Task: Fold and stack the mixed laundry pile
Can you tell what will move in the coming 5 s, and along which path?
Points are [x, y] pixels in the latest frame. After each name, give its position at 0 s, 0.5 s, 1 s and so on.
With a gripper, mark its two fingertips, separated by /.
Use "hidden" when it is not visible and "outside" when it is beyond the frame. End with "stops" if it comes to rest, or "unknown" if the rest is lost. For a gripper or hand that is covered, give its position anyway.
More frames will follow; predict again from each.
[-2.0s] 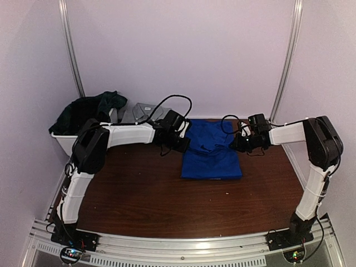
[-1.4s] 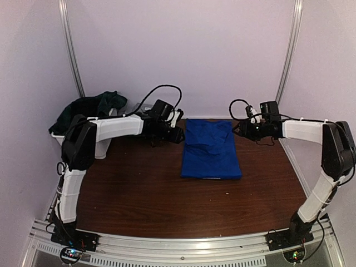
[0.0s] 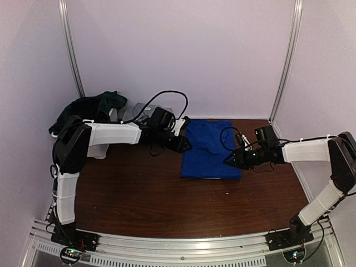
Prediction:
blue printed T-shirt: [210, 150] [210, 150] [210, 150] [210, 150] [210, 151] [209, 154] [208, 157] [206, 158] [195, 173] [188, 189] [188, 186]
left gripper: [192, 147]/[189, 150] [193, 170]/[190, 173] [186, 176]/[184, 179] [185, 173]/[182, 176] [185, 176]/[183, 178] [183, 166]/[181, 168] [180, 155]/[178, 158] [179, 150]/[178, 153] [168, 172]/[166, 174] [154, 184]/[153, 186] [154, 172]/[153, 174]
right gripper: [223, 161]/[226, 164] [224, 175]/[227, 177] [232, 177]/[235, 180] [234, 176]/[237, 179] [236, 179]/[237, 181] [235, 167]/[236, 170] [234, 155]/[235, 158] [229, 151]/[231, 153] [217, 172]/[219, 174] [217, 181]/[218, 183] [216, 168]/[217, 171]

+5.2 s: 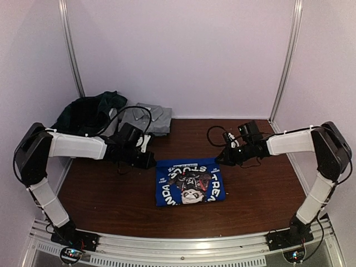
blue printed T-shirt: [189, 182] [189, 183] [187, 182] [185, 182] [185, 181] [186, 178] [185, 174] [185, 174] [185, 174] [186, 171] [188, 171]
left gripper: [157, 163]/[156, 165] [156, 168]/[155, 170] [152, 160]/[150, 163] [147, 153]/[146, 156] [165, 160]/[160, 165] [174, 162]/[169, 166] [172, 154]/[168, 158] [166, 149]/[162, 153] [164, 154]/[161, 158] [163, 151]/[161, 154] [165, 150]/[163, 153]
right gripper: [215, 160]/[216, 162] [212, 162]/[214, 165] [213, 154]/[215, 157] [214, 146]/[216, 149] [198, 155]/[202, 159] [197, 156]/[201, 160] [203, 153]/[207, 157] [209, 150]/[211, 153] [209, 154]/[211, 157] [211, 148]/[213, 151] [214, 152]/[216, 154]

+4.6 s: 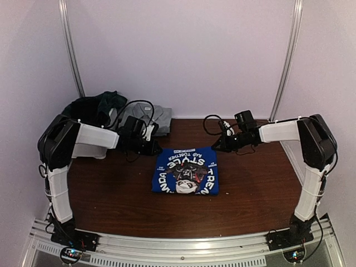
left gripper: [163, 150]/[161, 152] [166, 150]/[164, 153] [174, 155]/[173, 162] [182, 165]/[181, 173] [185, 178]/[183, 186] [175, 162]/[174, 170] [184, 144]/[183, 148] [182, 145]/[177, 152] [191, 153]/[182, 163] [210, 191]/[204, 195] [216, 196]/[211, 201]
right gripper: [211, 147]/[213, 149] [215, 153]/[216, 155] [203, 151]/[206, 155] [195, 158]/[198, 164] [196, 174]/[200, 183] [205, 161]/[209, 172] [201, 140]/[206, 148] [209, 137]/[214, 145] [226, 137]/[232, 145] [238, 165]/[241, 174] [234, 170]/[239, 180]

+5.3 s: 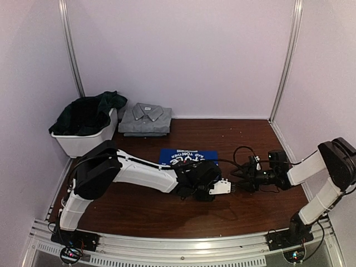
blue printed T-shirt: [188, 170] [188, 170] [188, 170] [189, 171] [190, 172] [229, 161] [272, 149] [269, 148] [227, 165] [213, 170] [212, 171]
left gripper: [215, 195]/[210, 200] [214, 189]/[210, 195] [212, 189]/[209, 195] [210, 190]/[207, 195] [202, 178]/[194, 184] [190, 171]/[178, 181] [176, 163]/[161, 177] [155, 159]/[143, 173] [138, 148]/[130, 160] [157, 150]/[151, 158] [198, 161]/[191, 167]
right gripper: [231, 172]/[235, 184] [224, 172]/[228, 186] [214, 168]/[218, 181] [209, 167]/[212, 177] [209, 171]/[210, 175] [243, 153]/[245, 156] [279, 133]/[282, 136] [252, 142]/[255, 141] [198, 171]/[202, 170] [194, 170]/[200, 169] [227, 160]/[231, 162]

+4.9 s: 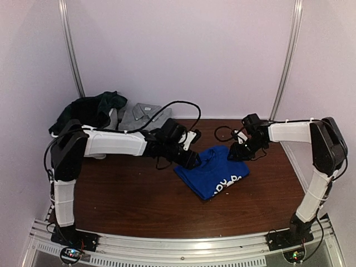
blue printed T-shirt: [213, 170] [202, 178] [199, 180] [199, 180] [199, 180] [198, 176] [196, 175] stops
left gripper: [201, 162]/[194, 168] [175, 159]/[169, 164] [171, 159]/[166, 164] [175, 160]/[171, 165] [175, 159]/[173, 162] [170, 154]/[168, 157] [167, 159]/[165, 163] [156, 147]/[152, 153] [148, 154]/[144, 159] [146, 160]/[143, 165] [147, 163]/[143, 167]
right gripper: [228, 158]/[232, 160] [220, 171]/[224, 175] [221, 171]/[224, 174] [224, 165]/[228, 169] [225, 163]/[227, 165] [225, 155]/[226, 158] [220, 157]/[222, 159] [211, 137]/[218, 142] [183, 170]/[192, 176] [169, 191]/[178, 196] [165, 196]/[174, 200]

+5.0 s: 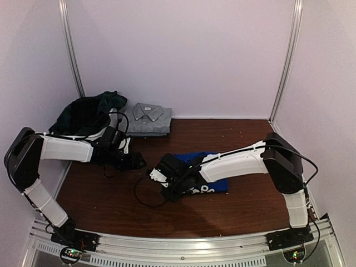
blue printed T-shirt: [196, 173] [196, 170] [194, 170] [192, 169] [194, 161] [195, 150] [186, 135] [174, 122] [162, 110] [155, 109] [147, 111]
left gripper: [147, 163]/[143, 167] [156, 157]/[155, 162] [163, 159]/[163, 164] [169, 163]/[168, 167] [176, 150]/[175, 154] [183, 136]/[181, 139] [177, 121]/[175, 125] [166, 108]/[165, 112] [157, 97]/[155, 101] [145, 97]/[143, 100] [136, 101]/[134, 105]
right gripper: [165, 196]/[174, 201] [169, 181]/[175, 185] [167, 177]/[174, 181] [167, 174]/[174, 179] [196, 156]/[204, 164] [220, 148]/[228, 157] [222, 152]/[231, 161] [221, 152]/[231, 162] [220, 152]/[231, 162] [220, 154]/[230, 164] [218, 156]/[229, 165]

